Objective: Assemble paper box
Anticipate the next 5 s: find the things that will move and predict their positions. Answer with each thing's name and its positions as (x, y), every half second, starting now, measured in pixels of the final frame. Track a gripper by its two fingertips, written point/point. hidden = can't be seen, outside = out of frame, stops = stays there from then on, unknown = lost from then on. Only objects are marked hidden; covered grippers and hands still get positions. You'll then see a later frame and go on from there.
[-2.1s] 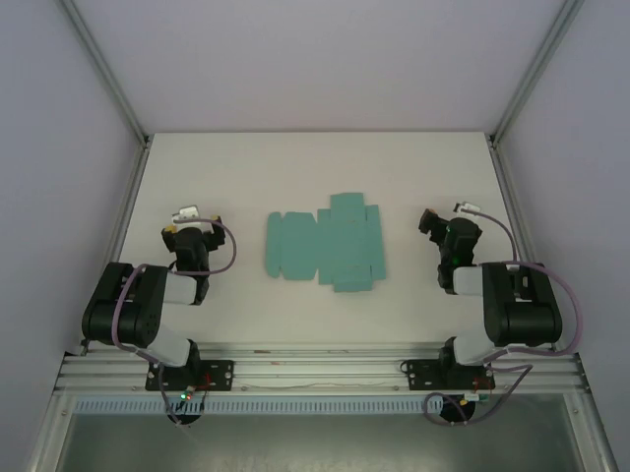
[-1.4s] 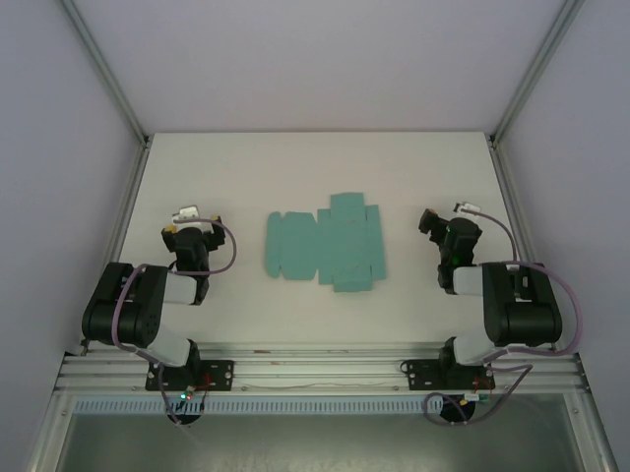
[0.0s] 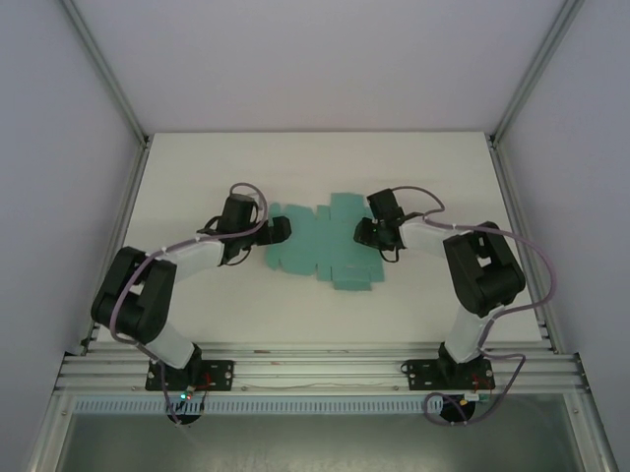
teal paper box: (327, 241) (327, 239) (327, 231) (329, 200) (329, 196) (326, 211) (321, 232) (317, 252) (315, 258) (314, 254) (313, 251)
robot's left gripper: (262, 230)/(291, 228) (286, 230)/(301, 228) (295, 215)/(295, 215) (286, 183)/(287, 183) (281, 184)/(283, 184) (231, 221)/(264, 216) (290, 209)/(315, 208) (309, 199)/(331, 195) (301, 196)/(317, 192) (311, 204)/(318, 203) (316, 207)/(328, 208)
robot's right gripper: (353, 237)/(363, 237) (351, 233)/(361, 234) (354, 217)/(382, 219) (377, 206)/(395, 205) (380, 205)/(380, 205) (367, 226)/(367, 226) (351, 233)/(351, 233) (350, 234)/(350, 233) (349, 228)/(349, 228) (350, 223)/(350, 223) (344, 222)/(344, 222)

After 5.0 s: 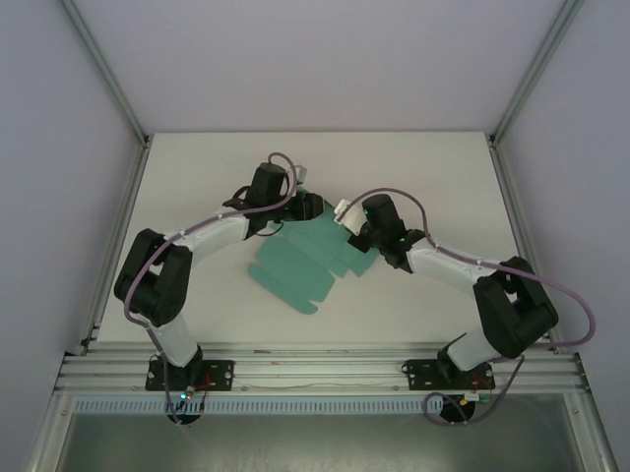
robot's left gripper: (316, 207)/(327, 208) (249, 214)/(277, 209) (243, 232)/(271, 227) (269, 227)/(290, 229) (252, 222)/(278, 225) (283, 220)/(291, 223) (291, 225)/(292, 226) (305, 237)/(306, 238) (313, 237)/(321, 246) (257, 205)/(289, 216) (272, 235)/(293, 241)
robot's right gripper: (344, 222)/(344, 222) (348, 218)/(348, 218) (348, 217)/(348, 217) (349, 218)/(349, 218) (352, 218)/(352, 217) (351, 219)/(351, 219) (354, 221)/(354, 221) (357, 229)/(357, 229) (354, 223)/(354, 223) (355, 219)/(355, 219) (356, 216)/(356, 216)

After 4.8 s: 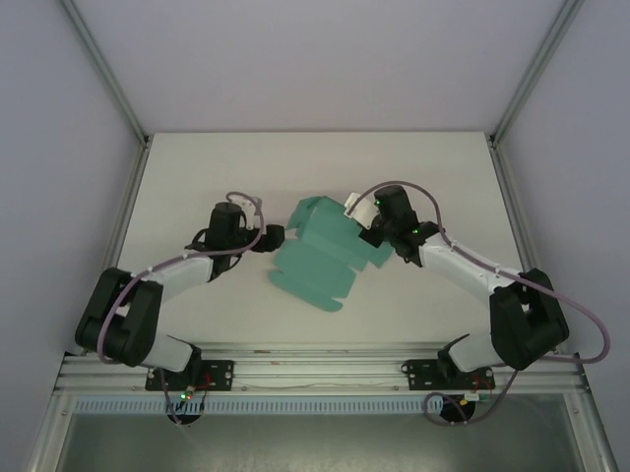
teal paper box: (326, 250) (324, 251) (324, 249) (327, 244) (327, 241) (327, 238) (327, 236) (331, 235) (333, 235) (331, 235) (328, 235)
robot's left gripper: (261, 226)/(285, 232) (285, 232)/(303, 237) (303, 228)/(308, 229) (311, 225)/(317, 226) (292, 230)/(311, 232) (251, 213)/(282, 213) (240, 207)/(270, 201) (265, 218)/(292, 220) (283, 219)/(308, 228) (296, 220)/(312, 227) (306, 211)/(307, 211)
robot's right gripper: (356, 217)/(356, 217) (354, 218)/(354, 218) (353, 219)/(353, 219) (355, 219)/(355, 219) (352, 217)/(352, 216) (337, 203)/(337, 202) stops

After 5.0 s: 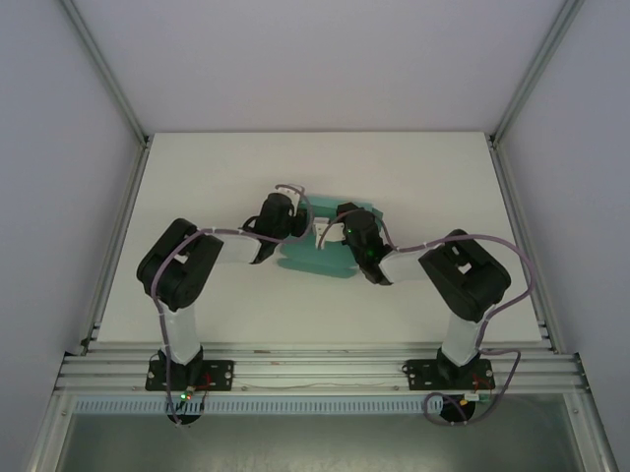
teal paper box: (328, 235) (329, 235) (323, 238) (325, 236) (326, 233) (315, 222) (315, 219) (315, 216) (313, 215) (307, 217) (307, 224)
robot's left gripper: (306, 211)/(307, 211) (303, 207)/(305, 207) (284, 212)/(303, 215) (297, 214)/(311, 217) (303, 214)/(304, 214) (295, 203)/(297, 203) (296, 197)/(297, 197) (297, 198)/(299, 198) (299, 190)/(301, 190) (281, 195)/(282, 195) (283, 202)/(285, 203)
robot's right gripper: (335, 206)/(335, 206) (333, 206)/(333, 206) (331, 209)/(331, 208) (333, 209)/(333, 209) (334, 211)/(333, 206) (348, 202)/(368, 168) (345, 207)/(369, 188) (344, 199)/(344, 199) (342, 200)/(343, 199) (340, 204)/(366, 185) (350, 176)/(386, 162)

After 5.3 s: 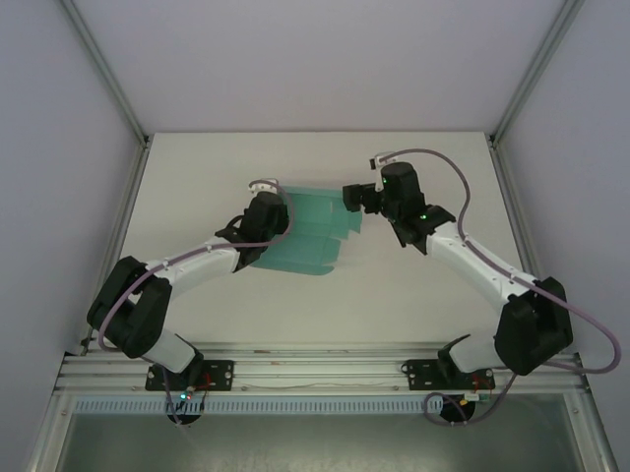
teal paper box: (307, 228) (308, 230) (310, 231) (305, 222) (310, 219) (314, 226) (314, 219) (315, 217) (319, 220) stops
robot's left gripper: (280, 207)/(282, 207) (281, 211)/(282, 211) (290, 211)/(292, 211) (296, 197)/(297, 198) (297, 196)/(298, 197) (294, 203)/(295, 203) (292, 199)/(294, 199) (291, 200)/(292, 200) (292, 200)/(294, 200) (297, 202)/(298, 203) (304, 205)/(305, 205)
robot's right gripper: (345, 193)/(378, 178) (351, 197)/(384, 185) (350, 214)/(361, 206) (342, 208)/(342, 208) (347, 207)/(357, 198) (355, 187)/(383, 175) (332, 207)/(360, 196) (337, 203)/(370, 196) (368, 230)/(401, 225) (361, 232)/(392, 225) (368, 221)/(396, 215)

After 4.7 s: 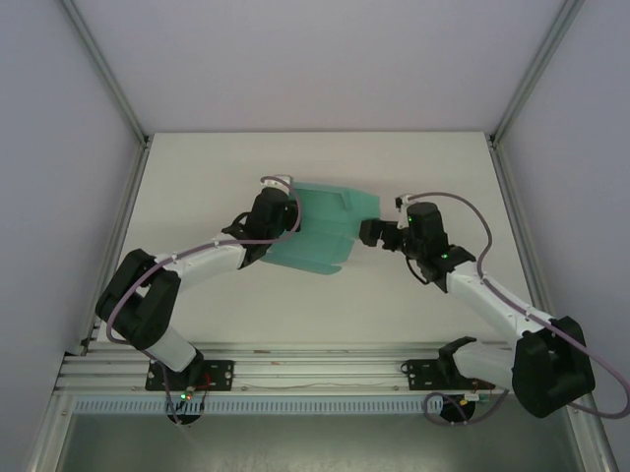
teal paper box: (319, 224) (321, 223) (317, 223) (316, 223) (318, 222) (316, 219) (312, 214) (311, 209) (309, 206) (312, 210) (316, 221)
robot's left gripper: (298, 204)/(299, 204) (301, 205)/(302, 205) (299, 203)/(300, 203) (311, 197)/(312, 198) (306, 200)/(308, 200) (301, 200)/(302, 200) (297, 194)/(299, 194) (287, 191)/(288, 191) (282, 188)/(284, 188) (292, 195)/(293, 195) (306, 206)/(308, 206)
robot's right gripper: (359, 230)/(389, 222) (363, 223)/(386, 216) (353, 228)/(353, 228) (351, 239)/(351, 238) (354, 234)/(365, 219) (367, 233)/(389, 222) (355, 226)/(375, 217) (345, 214)/(368, 210) (337, 203)/(364, 198) (357, 212)/(385, 207) (362, 230)/(382, 211)

